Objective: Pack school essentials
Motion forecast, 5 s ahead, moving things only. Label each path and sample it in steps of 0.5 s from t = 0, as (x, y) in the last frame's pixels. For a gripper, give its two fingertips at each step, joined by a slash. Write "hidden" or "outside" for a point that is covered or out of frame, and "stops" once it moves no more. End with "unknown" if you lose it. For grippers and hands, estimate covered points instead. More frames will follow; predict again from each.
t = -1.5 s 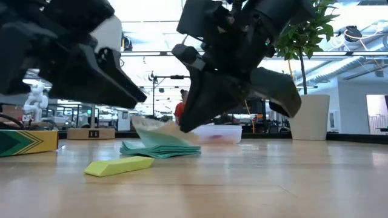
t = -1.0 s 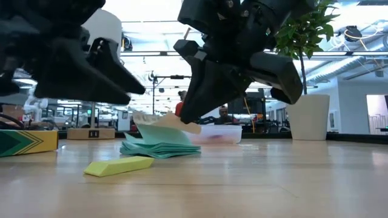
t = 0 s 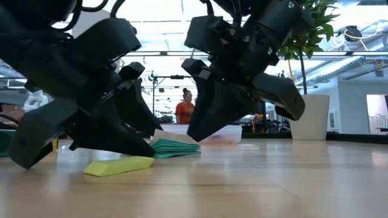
teal sticky note pad: (162, 147) (162, 146) (161, 145) (159, 144) (159, 144) (159, 144) (159, 140) (160, 138) (160, 137) (161, 139) (163, 141)
robot's left gripper: (159, 144)/(148, 163) (154, 160)/(152, 163) (158, 157)/(157, 158) (162, 142)/(162, 142) (165, 136)/(165, 136) (165, 136)/(165, 136) (165, 136)/(165, 136) (157, 120)/(153, 130) (140, 102)/(133, 114) (120, 122)/(111, 136) (128, 145)/(122, 154)
robot's right gripper: (192, 143)/(188, 139) (190, 142)/(182, 133) (190, 140)/(183, 130) (190, 141)/(181, 127) (186, 141)/(175, 123) (172, 141)/(165, 128) (168, 146)/(167, 143) (168, 145)/(168, 145) (169, 143)/(169, 143) (172, 130)/(172, 130) (173, 132)/(173, 131)

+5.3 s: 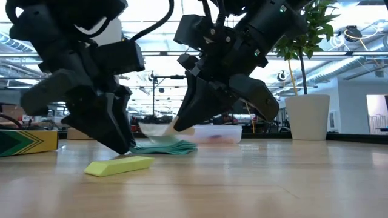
robot's left gripper: (131, 149)/(123, 154) (137, 138)/(130, 140) (125, 151)/(120, 155) (130, 151)/(125, 155) (130, 152)/(125, 155) (134, 141)/(128, 149) (155, 127)/(126, 158) (158, 137)/(127, 168) (161, 136)/(131, 166) (162, 142)/(137, 165) (164, 136)/(144, 158)
robot's right gripper: (175, 133)/(175, 133) (194, 120)/(187, 113) (167, 120)/(167, 120) (179, 139)/(179, 139) (194, 164)/(194, 164) (214, 183)/(214, 183) (214, 183)/(214, 183) (211, 181)/(211, 181) stops

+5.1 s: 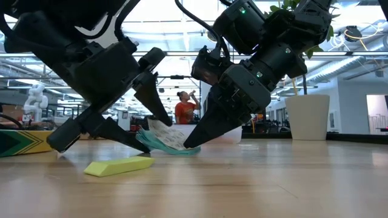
teal sticky note pad: (166, 141) (167, 142) (167, 143) (166, 143) (167, 144) (167, 144) (172, 113) (178, 74) (183, 36) (185, 27) (185, 26)
robot's left gripper: (166, 134)/(144, 159) (160, 138)/(147, 153) (159, 136)/(148, 149) (159, 135)/(148, 148) (159, 134)/(149, 147) (156, 138)/(154, 140) (163, 100)/(163, 101) (170, 22)/(170, 22) (171, 5)/(170, 5) (171, 2)/(170, 1) outside
robot's right gripper: (210, 180)/(210, 180) (210, 180)/(210, 180) (210, 180)/(210, 180) (209, 180)/(209, 180) (209, 180)/(209, 180) (209, 180)/(209, 180) (203, 134)/(202, 132) (214, 46)/(212, 40) (196, 20)/(196, 20) (193, 19)/(191, 20) (191, 21)/(191, 21)

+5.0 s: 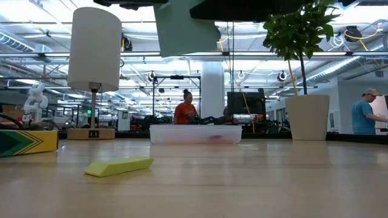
teal sticky note pad: (185, 26) (184, 26) (185, 27) (185, 24) (184, 24) (183, 25) (177, 31) (178, 36) (179, 34) (175, 44) (175, 59)
robot's left gripper: outside outside (157, 5)/outside (172, 13)/(178, 12) (168, 6)/(169, 6) (168, 5)/(168, 5) (160, 16)/(160, 16) (164, 21)/(165, 20) (166, 16)/(166, 16) (162, 23)/(162, 23) (156, 53)/(156, 53)
robot's right gripper: (191, 21)/(191, 21) (191, 21)/(191, 21) (190, 23)/(190, 23) (189, 20)/(189, 21) (189, 20)/(189, 20) (189, 20)/(189, 20) (200, 27)/(205, 26) (194, 16)/(204, 17) (191, 24)/(202, 22) (195, 25)/(201, 22) (199, 8)/(205, 11)

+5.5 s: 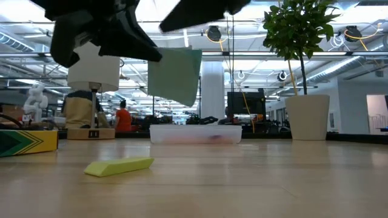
teal sticky note pad: (174, 74) (171, 72) (170, 73) (170, 73) (176, 70) (188, 68) (203, 107) (211, 122) (213, 127) (212, 135) (212, 137)
robot's left gripper: (162, 56)/(162, 57) (159, 55)/(158, 55) (158, 55)/(158, 55) (158, 55)/(158, 56) (153, 57)/(153, 62) (134, 73)/(136, 76) (138, 74)/(141, 77) (145, 81)/(149, 84) (149, 78)/(154, 81) stops
robot's right gripper: (164, 34)/(171, 32) (172, 68)/(176, 63) (180, 74)/(182, 72) (184, 76)/(184, 76) (188, 80)/(189, 80) (199, 69)/(199, 68) (211, 104)/(211, 104) (219, 123)/(218, 123) (220, 128)/(219, 124) (228, 121)/(226, 113) (228, 114)/(228, 108)

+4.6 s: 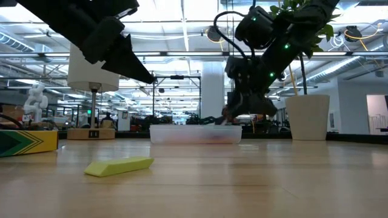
yellow eraser: (119, 166) (119, 166) (119, 166) (119, 166) (119, 166) (119, 166) (119, 166) (118, 166) (117, 167) (119, 167) (149, 131)
robot's left gripper: (149, 79)/(153, 82) (149, 80)/(153, 83) (148, 71)/(148, 67) (106, 35)/(100, 25) (97, 60)/(92, 54) (92, 85)/(86, 81) (94, 85)/(89, 82) (100, 84)/(95, 82) stops
robot's right gripper: (230, 119)/(228, 111) (229, 114)/(229, 109) (248, 95)/(244, 95) (236, 33)/(225, 43) (160, 36)/(146, 55) (127, 106)/(112, 114) (123, 130)/(108, 133) (127, 171)/(111, 164) (125, 190)/(116, 184) (125, 185)/(118, 181) (146, 142)/(138, 141)

